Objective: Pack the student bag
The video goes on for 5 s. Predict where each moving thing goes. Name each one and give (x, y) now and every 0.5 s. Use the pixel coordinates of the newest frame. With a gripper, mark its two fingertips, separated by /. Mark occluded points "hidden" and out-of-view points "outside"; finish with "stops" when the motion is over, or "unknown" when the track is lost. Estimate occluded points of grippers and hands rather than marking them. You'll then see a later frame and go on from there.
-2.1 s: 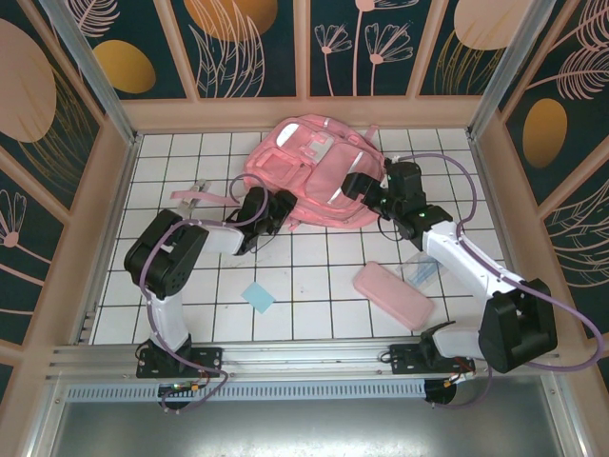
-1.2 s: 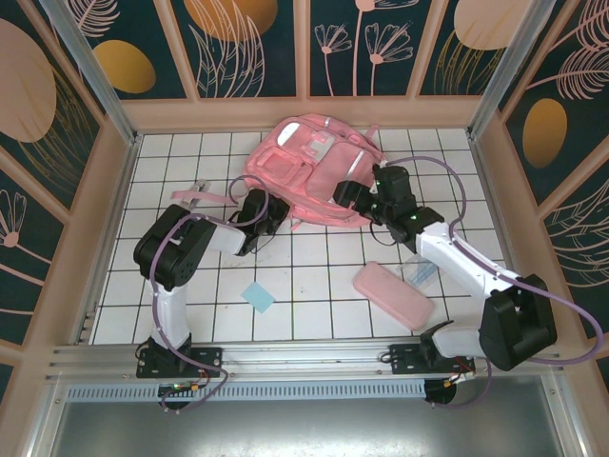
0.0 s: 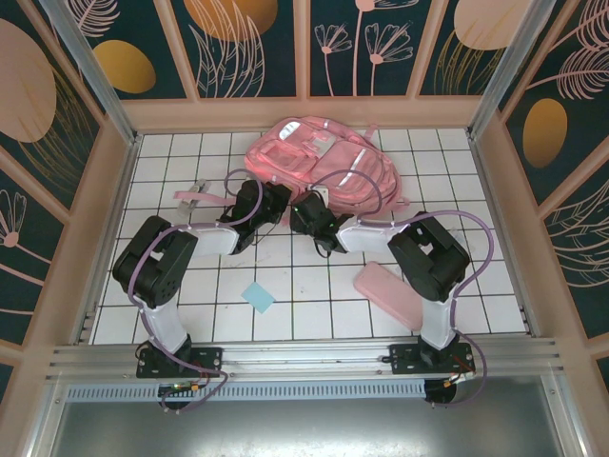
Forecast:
pink backpack: (323, 168) (322, 168) (321, 168) (324, 170) (330, 174) (335, 176) (338, 178) (338, 179) (332, 178) (322, 170) (312, 165)
robot's left gripper: (289, 191)/(290, 191) (287, 193)/(287, 192) (286, 195)/(286, 194) (280, 194)/(280, 194) (274, 174)/(281, 167) (258, 199)/(274, 181) (284, 198)/(288, 190) (291, 199)/(292, 199) (284, 198)/(285, 197) (284, 189)/(284, 188) (248, 181)/(269, 164)
robot's right gripper: (298, 215)/(316, 216) (304, 212)/(305, 212) (319, 227)/(320, 227) (358, 228)/(359, 228) (318, 239)/(319, 239) (276, 219)/(277, 219) (280, 226)/(281, 226) (307, 235)/(308, 236) (345, 242)/(346, 242) (355, 221)/(356, 221) (301, 228)/(301, 228)

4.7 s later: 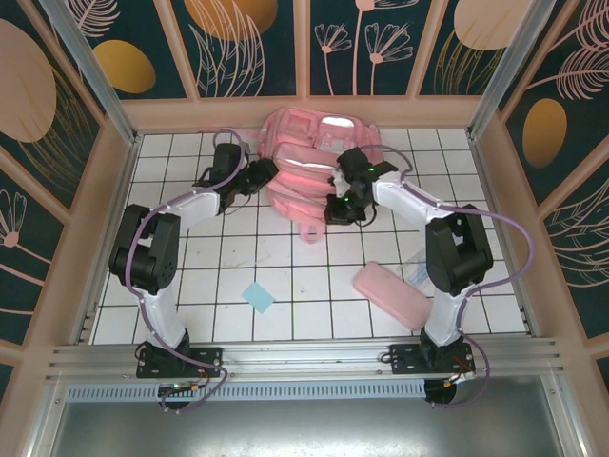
pink backpack: (317, 164) (308, 166) (303, 168) (304, 171) (304, 174) (303, 174) (297, 171) (291, 172) stops
robot's left gripper: (268, 176)/(276, 169) (240, 194)/(260, 176) (256, 210)/(262, 199) (267, 212)/(268, 211) (266, 214)/(266, 214) (261, 211)/(262, 211) (257, 205)/(257, 205) (242, 209)/(252, 203) (232, 186)/(253, 180) (279, 179)/(300, 179) (290, 193)/(311, 196)
robot's right gripper: (329, 223)/(329, 223) (278, 223)/(279, 223) (272, 227)/(272, 228) (299, 242)/(300, 242) (354, 230)/(354, 230) (370, 212)/(371, 212) (371, 199)/(372, 199) (351, 203)/(380, 190) (354, 165)/(388, 164) (350, 169)/(365, 168) (342, 186)/(352, 184)

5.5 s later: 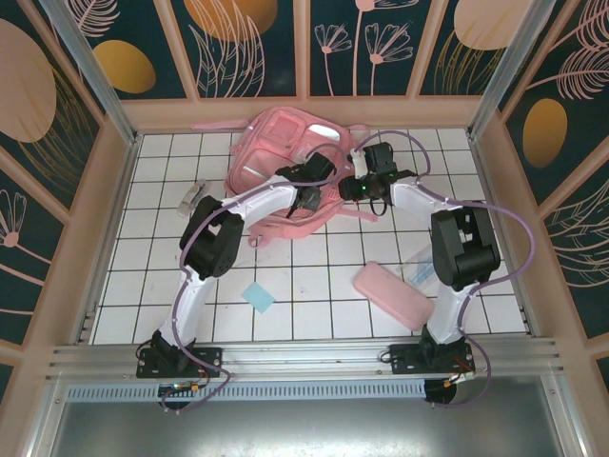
robot's right gripper: (343, 189)/(353, 187) (336, 183)/(345, 179) (330, 184)/(337, 180) (334, 180)/(334, 180) (339, 180)/(339, 180) (331, 192)/(336, 189) (332, 190)/(340, 187) (322, 202)/(329, 198) (322, 195)/(331, 192) (331, 191)/(331, 191) (334, 192)/(334, 192)

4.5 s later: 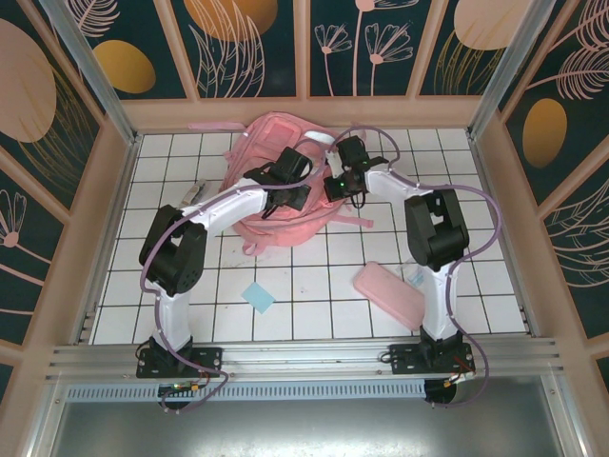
robot's left gripper: (294, 193)/(295, 193) (294, 195)/(295, 195) (293, 195)/(294, 195) (293, 198)/(294, 198) (298, 199)/(299, 199) (290, 194)/(302, 197) (303, 188)/(316, 190) (320, 198)/(331, 199) (306, 198)/(316, 200) (305, 204)/(311, 206) (306, 208)/(310, 208)
robot's right gripper: (331, 191)/(331, 191) (334, 192)/(334, 192) (333, 191)/(333, 191) (333, 184)/(333, 184) (310, 216)/(310, 216) (341, 181)/(352, 183) (358, 182)/(375, 189) (346, 190)/(349, 191) (340, 191)/(341, 192) (340, 190)/(341, 192) (334, 188)/(340, 192)

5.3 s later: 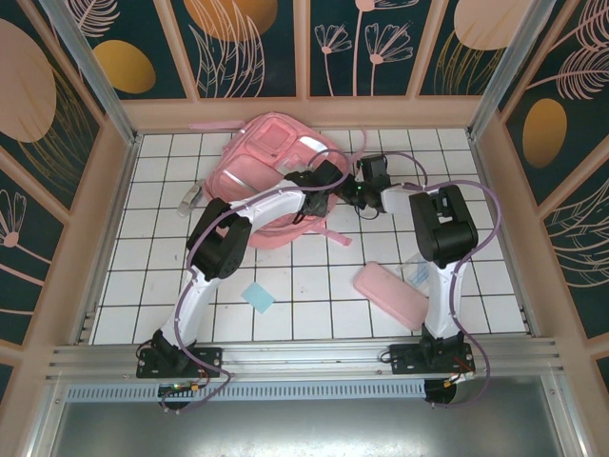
robot's left gripper: (307, 207)/(308, 207) (303, 209)/(303, 209) (293, 221)/(294, 221) (289, 231)/(290, 231) (292, 210)/(302, 213) (261, 209)/(291, 202) (252, 204)/(281, 194) (249, 186)/(280, 183) (253, 205)/(282, 202) (282, 191)/(304, 193) (298, 192)/(312, 195)
robot's right gripper: (335, 190)/(337, 191) (337, 190)/(337, 190) (335, 189)/(335, 189) (346, 175)/(347, 176) (345, 158)/(353, 163) (321, 194)/(329, 196) (300, 225)/(307, 227) (338, 167)/(348, 172) (331, 163)/(342, 169) (328, 164)/(339, 171) (324, 165)/(335, 172)

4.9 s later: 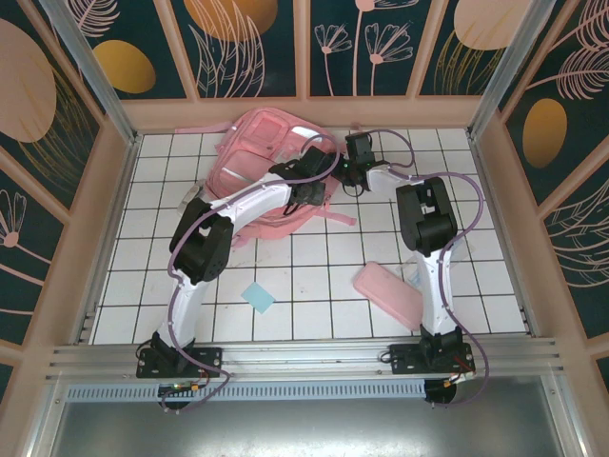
pink backpack: (272, 171) (272, 171) (272, 173) (272, 174) (277, 175) (285, 179) (285, 181) (288, 182) (299, 180) (304, 183) (307, 177)
robot's left gripper: (300, 191)/(315, 194) (300, 196)/(308, 197) (300, 200)/(300, 200) (273, 218)/(274, 218) (287, 204)/(288, 204) (303, 195)/(304, 195) (305, 201)/(305, 201) (280, 213)/(281, 213) (240, 193)/(240, 193) (286, 208)/(287, 208) (311, 195)/(311, 195)
robot's right gripper: (324, 165)/(335, 172) (324, 165)/(334, 172) (324, 166)/(335, 172) (329, 169)/(336, 175) (333, 170)/(344, 179) (318, 189)/(326, 198) (313, 194)/(313, 194) (323, 193)/(323, 194) (330, 193)/(331, 193) (352, 163)/(363, 175) (348, 190)/(362, 206)

